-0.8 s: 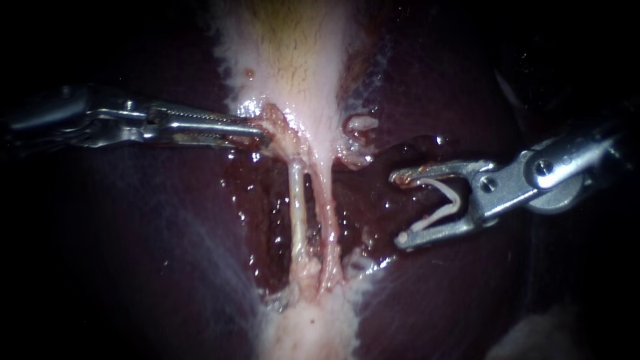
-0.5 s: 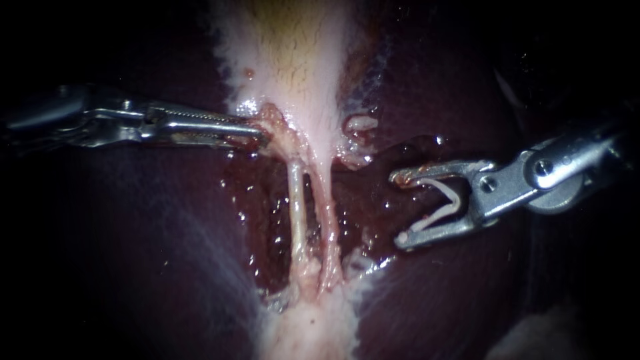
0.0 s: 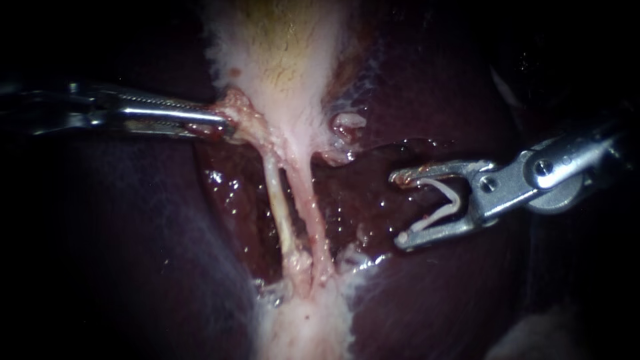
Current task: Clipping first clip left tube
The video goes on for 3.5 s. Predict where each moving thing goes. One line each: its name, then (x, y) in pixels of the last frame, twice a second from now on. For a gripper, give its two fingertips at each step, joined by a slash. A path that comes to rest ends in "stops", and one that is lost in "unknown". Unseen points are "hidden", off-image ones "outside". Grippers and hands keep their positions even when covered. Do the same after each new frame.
white surgical clip: (434, 207) (418, 213) (362, 226) (324, 233) (313, 234) (302, 249) (288, 276) (275, 303)
gallbladder with two tubes: (285, 102) (280, 100) (280, 100) (280, 101) (280, 103) (280, 106) (279, 109) (278, 113)
right gripper: (393, 178)/(398, 242) (375, 184)/(381, 248) (323, 199)/(327, 262) (290, 208)/(290, 267) (285, 210)/(281, 266) (273, 226)/(273, 282) (253, 254)/(260, 308) (233, 281)/(247, 335)

